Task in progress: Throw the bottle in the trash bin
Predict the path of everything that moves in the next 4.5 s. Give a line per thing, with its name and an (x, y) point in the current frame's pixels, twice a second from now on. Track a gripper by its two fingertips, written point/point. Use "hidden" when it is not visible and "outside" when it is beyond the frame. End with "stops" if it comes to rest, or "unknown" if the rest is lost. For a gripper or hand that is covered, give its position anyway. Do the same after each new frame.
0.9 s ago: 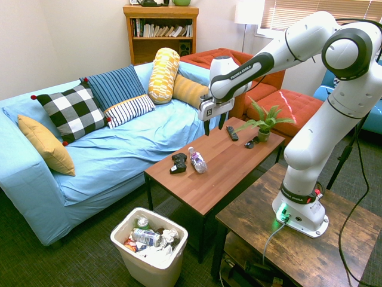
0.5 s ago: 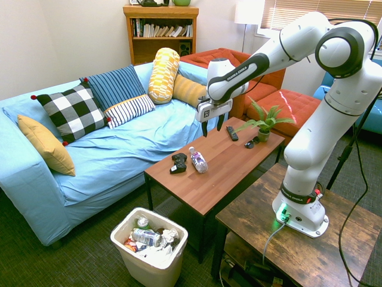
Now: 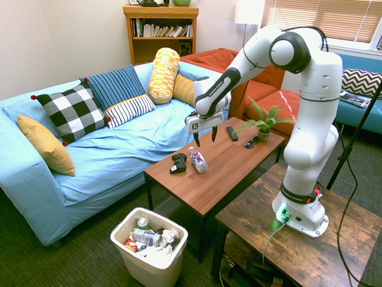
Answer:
clear plastic bottle with purple label: (198, 161) (198, 161) (198, 161) (198, 161) (199, 160) (199, 157) (187, 149) (168, 160) (160, 175) (152, 191)
robot gripper: (199, 147)/(213, 142) (193, 157)/(206, 151) (191, 162)/(205, 157) (191, 164)/(204, 160) (192, 164)/(203, 160) (193, 159)/(201, 155) (180, 151)/(189, 146) (160, 161)/(169, 154) (150, 177)/(160, 169) (140, 193)/(150, 184)

